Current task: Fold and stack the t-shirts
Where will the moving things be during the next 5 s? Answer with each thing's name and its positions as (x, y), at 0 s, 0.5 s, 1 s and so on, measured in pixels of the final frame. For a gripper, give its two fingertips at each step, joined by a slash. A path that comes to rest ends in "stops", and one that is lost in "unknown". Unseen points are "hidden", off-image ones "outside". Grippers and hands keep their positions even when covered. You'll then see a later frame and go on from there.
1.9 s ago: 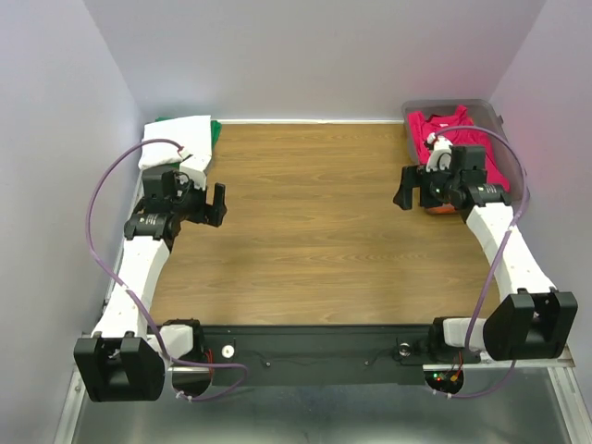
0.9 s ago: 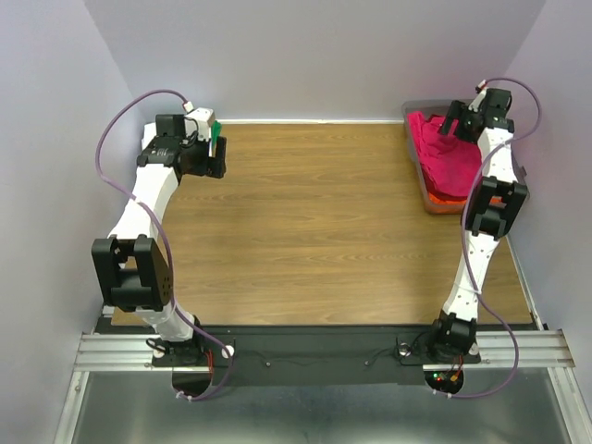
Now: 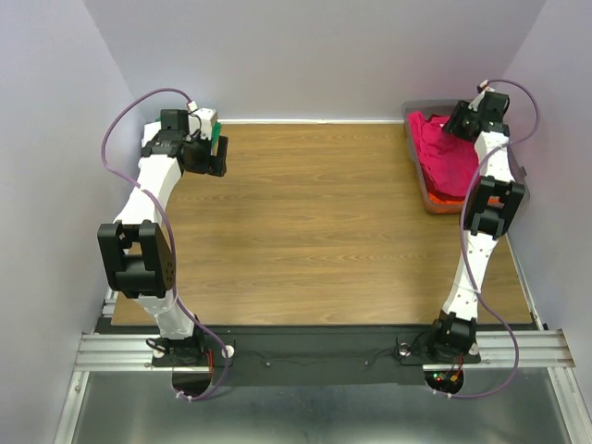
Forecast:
bright pink t-shirt: (454, 155) (454, 155) (454, 153) (450, 132) (414, 99) (339, 173) (297, 226) (297, 226) (297, 226) (298, 222) (299, 218)
robot's left gripper: (198, 165)/(225, 170) (199, 165)/(226, 171) (200, 164)/(227, 169) (206, 158)/(232, 164) (196, 140)/(222, 144) (185, 130)/(210, 134) (221, 198)/(235, 210) (209, 211)/(225, 216) (199, 215)/(216, 218) (200, 214)/(217, 218) (238, 220)/(249, 223)
robot's right gripper: (444, 128)/(455, 132) (445, 132)/(450, 134) (449, 130)/(449, 130) (474, 68)/(474, 68) (436, 18)/(436, 18) (339, 80)/(358, 75) (356, 181)/(368, 179) (303, 253)/(307, 243) (307, 295)/(311, 278) (315, 270)/(315, 270) (340, 195)/(340, 195)

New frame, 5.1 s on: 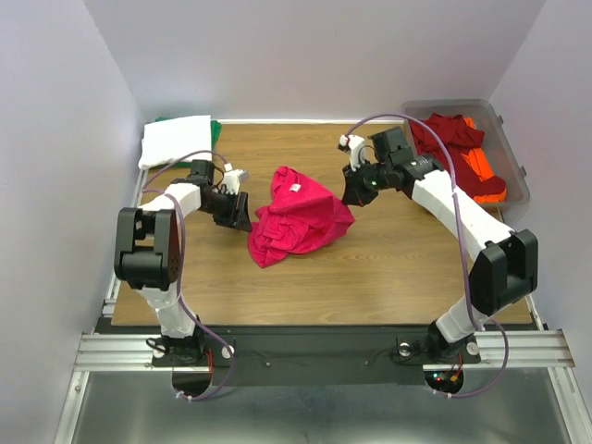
bright pink t-shirt: (299, 216) (302, 216) (300, 203) (288, 192) (306, 130) (304, 131) (296, 128) (310, 44) (299, 144) (294, 175) (293, 178)
robot's left gripper: (242, 227)/(252, 229) (254, 227)/(255, 227) (217, 209)/(217, 209) (193, 175)/(193, 175) (165, 90)/(165, 90) (161, 86)/(161, 86) (181, 48)/(181, 48) outside (195, 151)/(195, 151) (197, 221)/(197, 221) (193, 225)/(193, 225)
robot's right gripper: (343, 201)/(343, 201) (357, 199)/(357, 199) (387, 187)/(387, 187) (405, 147)/(405, 147) (440, 60)/(440, 60) (461, 41)/(461, 41) (441, 31)/(441, 31) outside (409, 157)/(409, 157) (409, 198)/(409, 198) (355, 225)/(365, 216)

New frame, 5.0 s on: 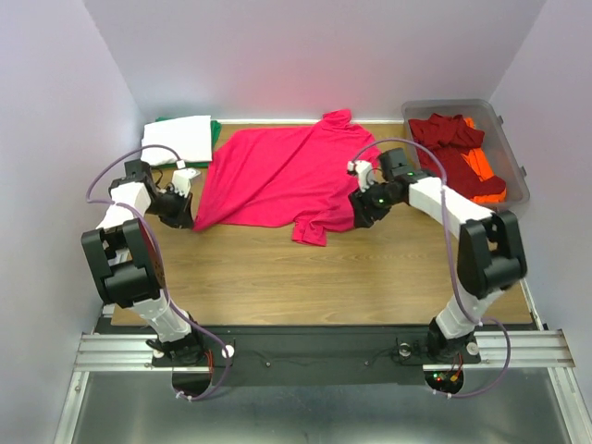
bright pink t-shirt: (293, 178) (290, 180) (284, 184) (282, 185) (282, 185) (282, 185) (284, 192) (284, 210) (282, 228) (282, 239) (284, 245)
robot's left gripper: (193, 225)/(193, 225) (189, 227)/(189, 227) (187, 250)/(187, 250) (192, 241)/(192, 241) (193, 242)/(193, 242) (194, 242)/(194, 242) (188, 246)/(188, 246) (171, 283)/(173, 286) (176, 217)/(181, 223) (200, 239)/(200, 239) (192, 239)/(196, 242)
robot's right gripper: (355, 225)/(365, 216) (364, 233)/(364, 233) (358, 232)/(365, 224) (314, 242)/(321, 232) (304, 230)/(313, 219) (315, 230)/(315, 230) (345, 245)/(345, 245) (379, 296)/(379, 284) (361, 249)/(366, 240) (366, 254)/(371, 246) (370, 253)/(374, 243)

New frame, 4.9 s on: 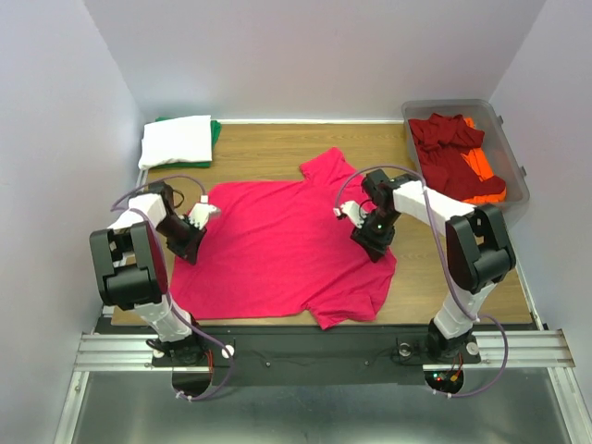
bright pink t-shirt: (284, 245) (284, 245) (284, 245) (285, 245) (294, 250) (295, 251) (295, 251) (295, 251) (293, 250) (284, 245) (283, 244)
robot's left gripper: (194, 261)/(195, 261) (193, 183)/(199, 185) (205, 195)/(211, 195) (209, 197)/(209, 197) (250, 223)/(252, 226) (228, 199)/(236, 208) (234, 212)/(241, 218) (242, 216)/(248, 222) (235, 215)/(235, 215) (183, 146)/(198, 156) (196, 182)/(204, 185)
robot's right gripper: (373, 261)/(378, 252) (363, 222)/(370, 214) (365, 222)/(372, 215) (366, 222)/(373, 216) (366, 225)/(374, 219) (366, 226)/(373, 219) (366, 227)/(373, 220) (365, 228)/(372, 223) (368, 230)/(375, 224) (369, 234)/(377, 227) (374, 230)/(381, 224)

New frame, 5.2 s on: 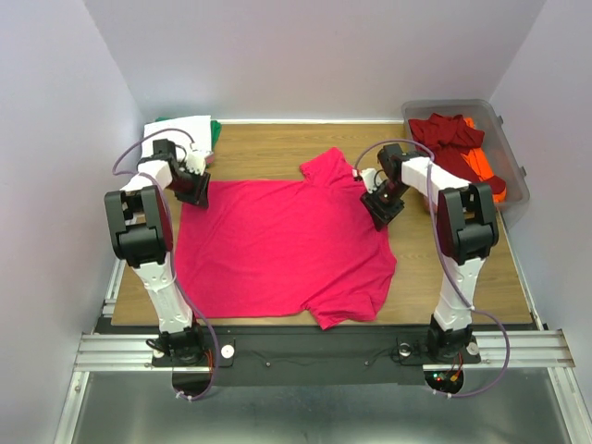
robot's left gripper: (200, 203)/(208, 205) (181, 163)/(193, 166) (187, 181)/(198, 183) (186, 183)/(198, 184) (186, 180)/(197, 181) (185, 176)/(197, 177) (187, 182)/(199, 182) (187, 184)/(199, 184) (183, 182)/(194, 181) (181, 177)/(192, 177) (187, 181)/(188, 181)
robot's right gripper: (378, 230)/(385, 224) (358, 159)/(367, 153) (362, 190)/(370, 186) (366, 171)/(368, 171) (356, 165)/(368, 160) (340, 142)/(354, 140) (330, 143)/(342, 143) (326, 145)/(331, 144) (323, 144)/(323, 144) (322, 123)/(322, 123) (322, 129)/(322, 129)

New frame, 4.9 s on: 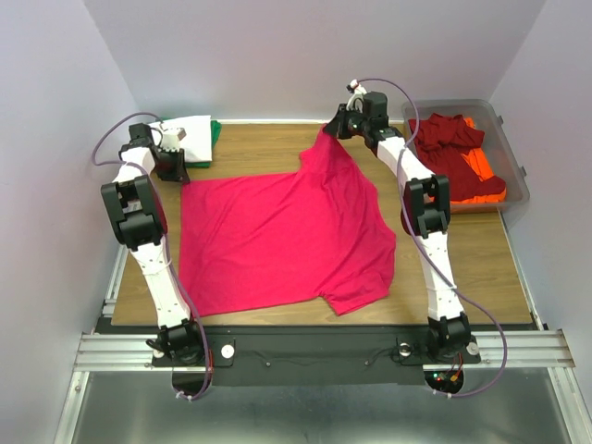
bright pink t-shirt: (286, 235) (285, 230) (285, 230) (285, 233) (285, 245) stops
robot's left gripper: (186, 181)/(189, 181) (186, 173)/(186, 173) (182, 169)/(182, 169) (179, 188)/(179, 188) (179, 212)/(179, 212) (179, 223)/(179, 223) (180, 225)/(180, 225) (179, 206)/(184, 211) (285, 181)/(290, 187) (316, 194)/(320, 199) (324, 205)/(324, 205)
robot's right gripper: (322, 129)/(322, 129) (325, 116)/(325, 116) (328, 126)/(328, 126) (336, 133)/(336, 133) (343, 174)/(343, 174) (347, 203)/(347, 203) (349, 210)/(350, 209) (354, 212)/(361, 207) (352, 213)/(361, 208) (354, 222)/(360, 219) (357, 222)/(358, 222)

